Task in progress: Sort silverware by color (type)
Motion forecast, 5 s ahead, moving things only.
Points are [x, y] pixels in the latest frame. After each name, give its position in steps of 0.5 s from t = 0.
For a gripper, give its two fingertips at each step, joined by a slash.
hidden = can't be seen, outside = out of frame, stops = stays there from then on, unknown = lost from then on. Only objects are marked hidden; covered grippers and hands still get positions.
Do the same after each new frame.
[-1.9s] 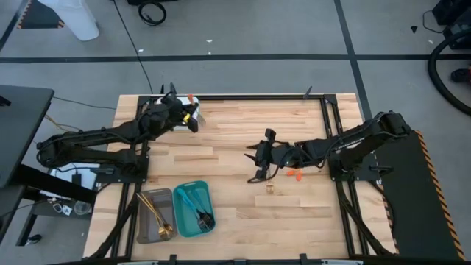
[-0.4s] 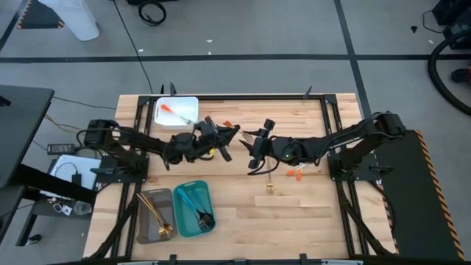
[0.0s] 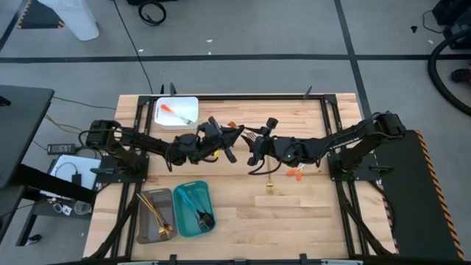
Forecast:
orange-handled fork: [242, 130] [242, 132] [242, 132] [240, 138] [238, 144] [237, 146] [235, 144] [229, 142] [221, 140] [203, 130] [184, 117]
robot's left gripper: [244, 127]/[244, 127] [244, 128]/[244, 128] [240, 130]/[242, 135] [236, 146]/[236, 150] [236, 146]/[235, 148] [238, 146]/[236, 147] [239, 143]/[238, 144] [238, 144]/[238, 144] [222, 140]/[222, 140] [203, 127]/[203, 127] [188, 116]/[187, 116]
robot's right gripper: [241, 135]/[245, 128] [243, 131]/[244, 131] [244, 133]/[245, 132] [243, 138]/[243, 137] [239, 149]/[239, 148] [238, 153]/[238, 152] [238, 153]/[238, 152] [238, 152]/[238, 150] [242, 151]/[243, 147] [246, 160]/[247, 156] [252, 169]/[253, 164]

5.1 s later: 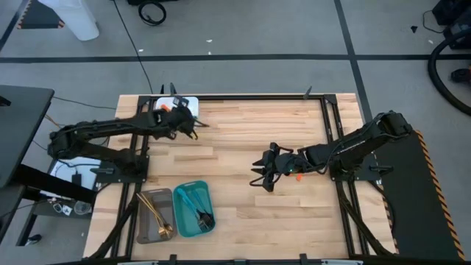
robot's left gripper: [184, 113]/[184, 113] [170, 106]/[170, 106] [172, 109]/[172, 109] [176, 110]/[175, 111] [176, 108]/[174, 113] [180, 110]/[178, 115] [169, 114]/[168, 119] [163, 114]/[163, 116] [165, 112]/[165, 115] [166, 108]/[166, 114] [167, 108]/[167, 116]

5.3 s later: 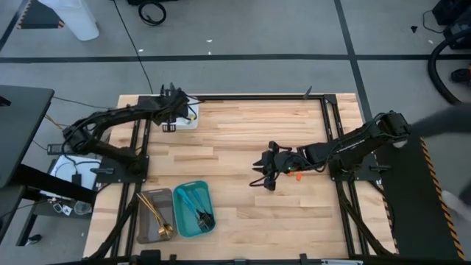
orange-handled utensil: [302, 167] [302, 167] [302, 167] [302, 167] [302, 167] [302, 167] [302, 168] [302, 170] hidden hidden [249, 147]
robot's left gripper: [170, 105]/[171, 112] [199, 114]/[200, 121] [210, 132]/[211, 140] [219, 149]/[218, 158] [220, 154]/[219, 163] [220, 155]/[219, 164] [220, 156]/[219, 165] [219, 157]/[218, 166] [216, 155]/[216, 163] [220, 157]/[220, 166] [227, 146]/[230, 154]
robot's right gripper: [253, 169]/[253, 165] [266, 166]/[267, 163] [280, 167]/[281, 163] [295, 165]/[297, 158] [299, 165]/[300, 158] [306, 168]/[307, 163] [306, 170]/[306, 165] [301, 169]/[301, 169] [292, 174]/[292, 173] [274, 170]/[274, 170] [252, 153]/[252, 152]

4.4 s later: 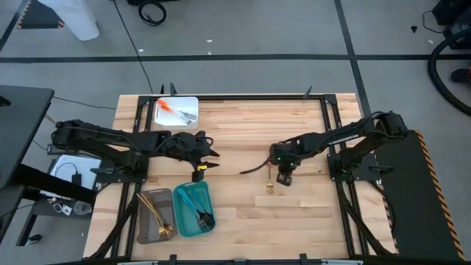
orange-handled utensil: hidden [249, 147] [247, 146] [242, 143] [242, 142] [241, 141] hidden hidden hidden hidden hidden
robot's left gripper: [219, 157]/[219, 166] [225, 148]/[227, 156] [234, 138]/[238, 145] [238, 132]/[243, 140] [240, 132]/[242, 136] [242, 135]/[242, 135] [239, 128]/[239, 128] [231, 121]/[231, 121] [209, 111]/[209, 111] [194, 99]/[194, 100] [190, 104]/[190, 104]
robot's right gripper: [280, 173]/[281, 173] [255, 157]/[255, 157] [244, 141]/[245, 141] [241, 141]/[241, 140] [240, 140]/[240, 140] [240, 142]/[240, 141] [240, 148]/[243, 141] [243, 151]/[246, 143] [243, 155]/[245, 147] stops

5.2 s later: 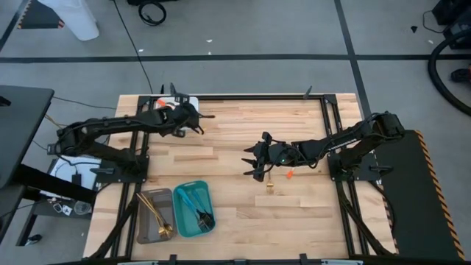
robot's left gripper: [188, 109]/[188, 110] [182, 112]/[182, 112] [184, 113]/[183, 115] [186, 110]/[184, 115] [195, 114]/[193, 118] [206, 125]/[204, 129] [212, 131]/[210, 135] [220, 136]/[219, 141] [220, 137]/[221, 142] [220, 143]/[223, 148] [221, 145]/[224, 149]

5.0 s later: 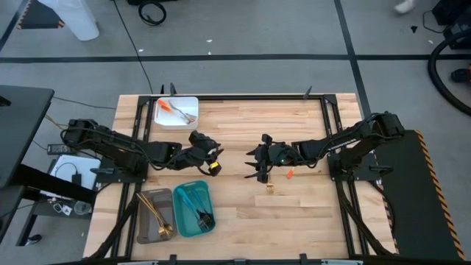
robot's left gripper: [221, 145]/[224, 149] [221, 145]/[224, 149] [221, 148]/[224, 152] [221, 148]/[224, 153] [220, 149]/[223, 153] [219, 152]/[222, 156] [217, 154]/[220, 158] [215, 155]/[217, 159] [215, 155]/[217, 159] [216, 158]/[218, 162] [219, 163]/[220, 168]
robot's right gripper: [245, 162]/[247, 154] [244, 161]/[245, 154] [251, 168]/[252, 162] [268, 173]/[268, 167] [284, 172]/[284, 165] [283, 175]/[285, 167] [280, 175]/[283, 167] [277, 174]/[280, 166] [269, 173]/[273, 165] [267, 175]/[271, 168] [268, 176]/[269, 173]

